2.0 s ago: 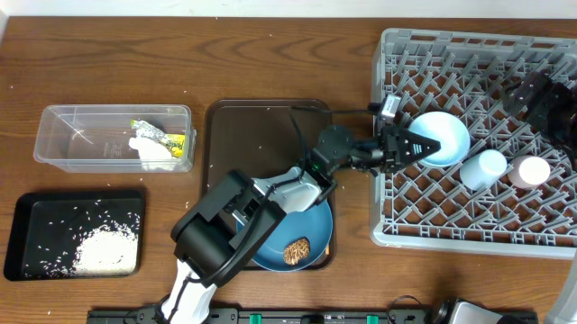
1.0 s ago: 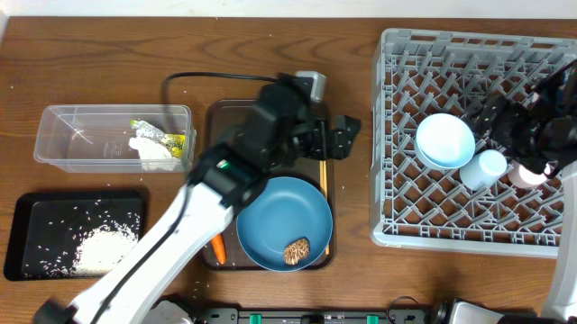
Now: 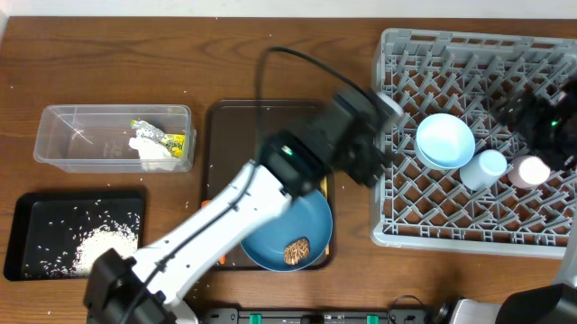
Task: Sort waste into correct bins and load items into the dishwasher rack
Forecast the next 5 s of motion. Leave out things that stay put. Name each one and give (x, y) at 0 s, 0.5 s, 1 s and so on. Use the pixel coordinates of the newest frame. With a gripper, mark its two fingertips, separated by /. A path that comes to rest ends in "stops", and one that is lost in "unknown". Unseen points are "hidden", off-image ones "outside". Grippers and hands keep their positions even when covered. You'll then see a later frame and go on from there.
light blue bowl: (444, 141) (444, 141) (443, 141) (440, 139) (437, 137) (431, 128) (429, 116) (433, 120) (436, 124) (437, 129) (427, 136)
robot's left gripper: (370, 136)/(399, 165) (426, 155)/(435, 191) (439, 151)/(441, 186) (438, 151)/(440, 179) (429, 160)/(429, 169) (433, 162)/(433, 163) (444, 135)/(445, 136) (460, 109)/(460, 109) (439, 102)/(439, 102) (434, 113)/(434, 113) (425, 116)/(425, 116)
robot's right gripper: (499, 106)/(532, 139) (500, 110)/(530, 144) (516, 114)/(545, 150) (557, 108)/(575, 146) (554, 105)/(571, 143) stops

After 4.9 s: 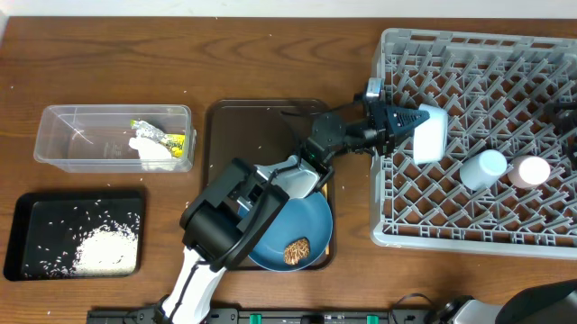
light blue bowl: (430, 134) (416, 144) (405, 142) stops
dark blue plate: (284, 224) (284, 224) (284, 224) (284, 224) (284, 224) (284, 224) (284, 224) (284, 224) (280, 219) (275, 212) (269, 208)
robot's left gripper: (427, 115)/(427, 114) (421, 126)/(423, 115) (389, 124)/(401, 98) (287, 152)/(319, 132) (229, 190)/(273, 189) (273, 215)/(308, 232) (317, 250)/(337, 276) (311, 254)/(327, 273) (302, 248)/(312, 260) (304, 245)/(306, 247) (298, 241)/(298, 241)
robot's right gripper: (551, 108)/(568, 145) (551, 108)/(568, 145) (551, 108)/(568, 145) (551, 108)/(568, 146) (535, 107)/(555, 143) (531, 111)/(555, 146) (532, 111)/(556, 147) (530, 113)/(554, 149) stops

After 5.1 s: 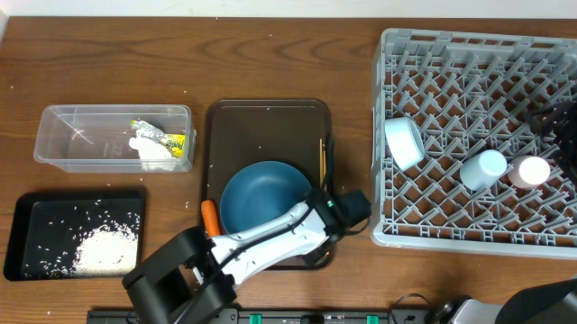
dark blue plate: (268, 208) (216, 161) (162, 165) (107, 182) (81, 180) (173, 97) (279, 37) (367, 31) (400, 50) (422, 63) (425, 58)
brown food scrap: hidden (214, 187) (175, 203) (128, 222) (89, 237) (85, 236) stops
robot's left gripper: (295, 241)/(296, 242) (279, 167)/(280, 167) (149, 150)/(150, 149) (91, 179)/(91, 178) (62, 187)/(62, 187) (161, 129)/(161, 130) (299, 46)/(299, 46) (402, 48)/(402, 48) (441, 80)/(441, 80) (429, 60)/(430, 60) (432, 50)/(432, 50)
robot's right gripper: (529, 115)/(553, 151) (529, 115)/(553, 151) (529, 115)/(553, 151) (529, 115)/(553, 151) (529, 115)/(552, 151) (530, 113)/(554, 149) (535, 113)/(557, 151) (557, 124)/(573, 169) (575, 139)/outside (575, 142)/outside (575, 144)/outside

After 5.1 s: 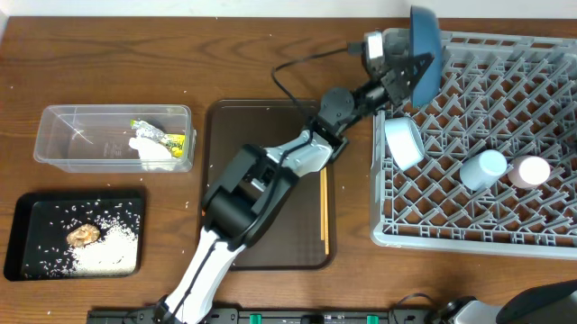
light blue bowl: (405, 142) (405, 145) (405, 157) (407, 157) stops
dark blue plate: (426, 57) (418, 69) (407, 83) (401, 85) (395, 88) stops
orange carrot: hidden (214, 231) hidden hidden hidden (214, 231) (214, 231) (215, 230) (219, 228) (204, 223) (142, 231)
robot's left gripper: (429, 58)/(429, 58) (424, 62)/(433, 64) (405, 65)/(418, 66) (375, 62)/(393, 62) (363, 73)/(387, 73) (272, 109)/(311, 107) (211, 184)/(255, 187) (204, 221)/(230, 215) (211, 234)/(231, 228) (205, 231)/(213, 228) (136, 230)/(142, 222)
robot's right gripper: (575, 144)/outside (575, 145)/outside (575, 145)/outside (575, 146)/outside (575, 146)/outside (566, 137)/outside (446, 121)/(480, 143) (440, 121)/(477, 142) stops

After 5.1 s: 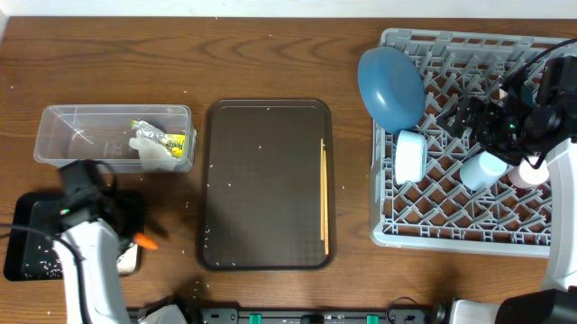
orange carrot: (127, 233) (105, 238) stops
wooden chopstick: (322, 190) (322, 190) (322, 190) (322, 190) (322, 190) (322, 191) (321, 192) (320, 193) (312, 191) (307, 186) (392, 147)
robot's left gripper: (124, 235)/(128, 227) (99, 251)/(110, 219) (102, 200)/(125, 173) (125, 168)/(171, 158) (126, 172)/(172, 163) stops
robot's right gripper: (440, 121)/(478, 142) (440, 122)/(478, 142) (349, 135)/(384, 132) (299, 171)/(324, 172) (295, 192)/(318, 194) (298, 192)/(318, 194) (295, 194)/(317, 195) (299, 190)/(325, 191) (299, 197)/(316, 197) (307, 193)/(307, 193) (381, 137)/(381, 137)

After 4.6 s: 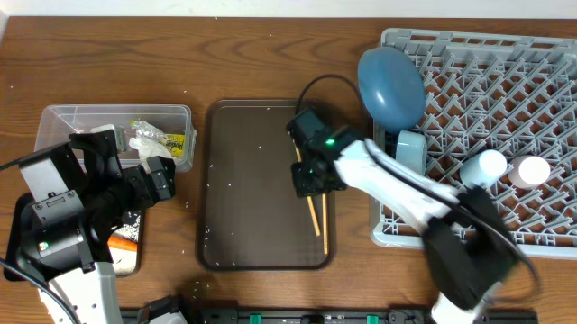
wooden chopstick: (307, 184) (413, 138) (444, 133) hidden (442, 146) stops
wooden chopstick: (325, 202) (325, 202) (325, 202) (325, 202) (325, 202) (326, 202) (326, 202) (321, 203) (316, 203) (316, 203) (313, 200)
robot's right gripper: (307, 186)/(307, 186) (411, 131)/(411, 131) (457, 134)/(457, 135) (396, 128)/(412, 127) (307, 185)/(326, 183) (306, 209)/(320, 209) (304, 206)/(321, 205) (312, 205)/(330, 205) (317, 209)/(331, 208) (311, 195)/(327, 194) (313, 204)/(313, 204)

